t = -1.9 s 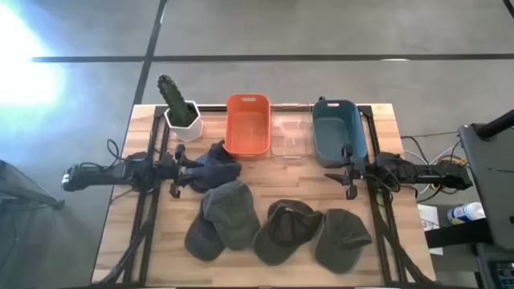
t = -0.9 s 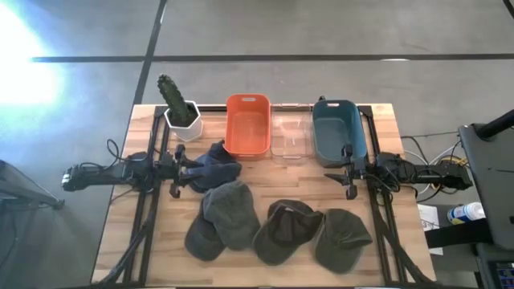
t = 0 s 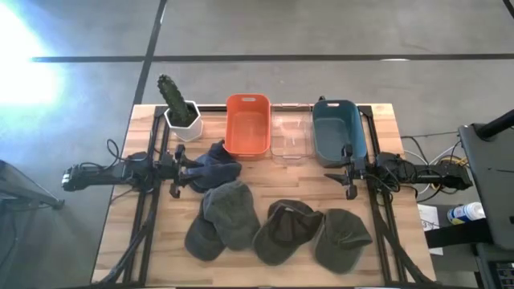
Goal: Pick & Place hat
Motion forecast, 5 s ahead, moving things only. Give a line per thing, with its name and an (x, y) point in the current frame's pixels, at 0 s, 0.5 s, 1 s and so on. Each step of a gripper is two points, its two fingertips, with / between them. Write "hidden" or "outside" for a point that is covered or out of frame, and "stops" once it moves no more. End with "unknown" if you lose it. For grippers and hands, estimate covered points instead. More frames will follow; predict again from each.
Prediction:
teal plastic bin: (339, 133) (339, 133) (339, 133) (339, 133) (339, 133) (341, 135) (340, 143) stops
robot's right gripper: (324, 174)/(324, 168) (324, 174)/(324, 168) (324, 174)/(324, 168) (324, 174)/(324, 168) (324, 174)/(324, 168) (325, 173)/(324, 169) (329, 155)/(327, 154) (325, 172)/(323, 171) (285, 194)/(285, 189) (276, 216)/(271, 206) (272, 228)/(266, 218)

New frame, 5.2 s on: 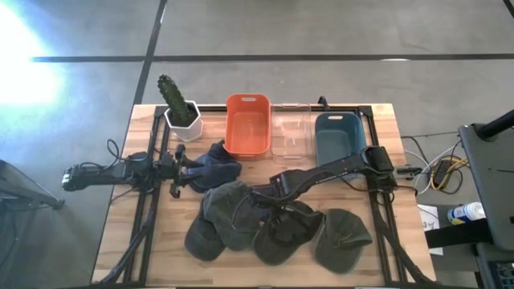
black baseball cap: (286, 231) (286, 233) (289, 215) (307, 184) (325, 154) (339, 131) (340, 139) (339, 144) stops
robot's right gripper: (271, 227)/(267, 220) (272, 223)/(271, 223) (286, 198)/(286, 198) (314, 169)/(314, 169) (343, 125)/(343, 125) (362, 124)/(362, 124) (359, 138)/(359, 138) (356, 142)/(357, 142) (348, 145)/(356, 142) (343, 144)/(352, 136) (333, 192)/(333, 181)

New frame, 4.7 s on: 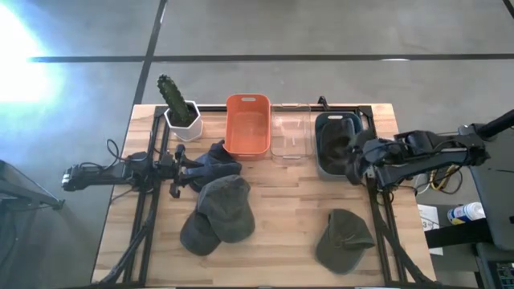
olive green baseball cap: (344, 241) (344, 241) (344, 241) (344, 241) (345, 242) (349, 247) (324, 230) (299, 214) (290, 131) (291, 122) (290, 134)
robot's right gripper: (335, 163)/(340, 154) (331, 204)/(329, 193) (326, 226)/(319, 216) (329, 238)/(321, 229) (332, 245)/(325, 236) (341, 253)/(334, 244) (334, 245)/(334, 244) (303, 213)/(303, 213) (299, 118)/(299, 118) (306, 116)/(306, 116) (297, 125)/(302, 124)

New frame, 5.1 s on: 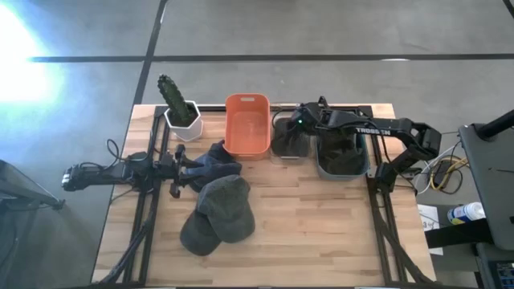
faded gray baseball cap: (226, 208) (226, 208) (226, 208) (226, 208) (226, 208) (227, 207) (227, 202) (226, 195) (230, 182) (258, 134) (283, 116)
robot's right gripper: (297, 124)/(303, 124) (280, 146)/(285, 139) (262, 175)/(266, 170) (256, 215)/(261, 212) (248, 236)/(254, 236) (240, 240)/(246, 241) (240, 223)/(247, 224) (242, 211)/(246, 211) (237, 207)/(237, 207) (278, 156)/(278, 156) (296, 136)/(296, 136)

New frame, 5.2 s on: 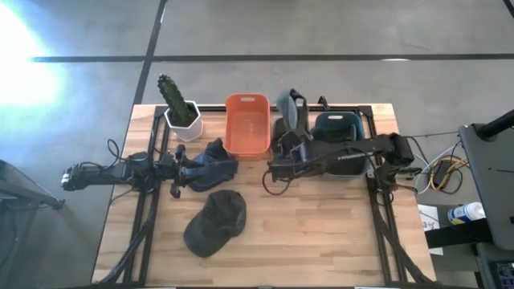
faded gray baseball cap: (292, 116) (288, 125) stops
charcoal baseball cap: (215, 222) (215, 222) (215, 222) (215, 222) (215, 222) (215, 222) (216, 222) (223, 220) (234, 219) (240, 222) (244, 223)
robot's left gripper: (204, 166)/(203, 175) (204, 166)/(203, 175) (203, 165)/(202, 174) (202, 166)/(199, 168) (202, 174)/(199, 173) (198, 195)/(195, 194) (194, 211)/(195, 211) (195, 217)/(197, 216) (196, 224)/(200, 223) (202, 232)/(208, 233) (219, 228)/(223, 227)
robot's right gripper: (297, 137)/(297, 137) (294, 146)/(294, 146) (287, 151)/(292, 143) (287, 153)/(294, 144) (265, 186)/(271, 177) (241, 204)/(247, 198) (233, 212)/(240, 208) (241, 209)/(249, 206) (257, 219)/(265, 214) (258, 221)/(266, 216) (254, 225)/(261, 219)

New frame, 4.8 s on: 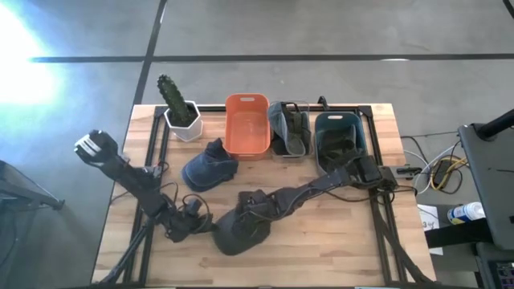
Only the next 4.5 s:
faded gray baseball cap: (289, 127) (289, 127) (289, 127) (289, 127) (289, 124) (289, 121) (291, 119) (294, 117) stops
charcoal baseball cap: (243, 225) (244, 222) (245, 218) (246, 215) (272, 174) (299, 133) (337, 111) (345, 119) (343, 132) (345, 137)
robot's left gripper: (215, 232)/(220, 231) (225, 227)/(229, 225) (228, 223)/(231, 222) (232, 211)/(232, 211) (245, 183)/(245, 183) (276, 132)/(276, 132) (320, 114)/(320, 114) (328, 124)/(328, 124) (327, 141)/(328, 142) (331, 152)/(332, 154)
robot's right gripper: (256, 223)/(264, 218) (249, 226)/(256, 220) (246, 223)/(253, 217) (250, 213)/(257, 206) (305, 202)/(315, 197) (307, 233)/(317, 229) (305, 243)/(314, 239) stops

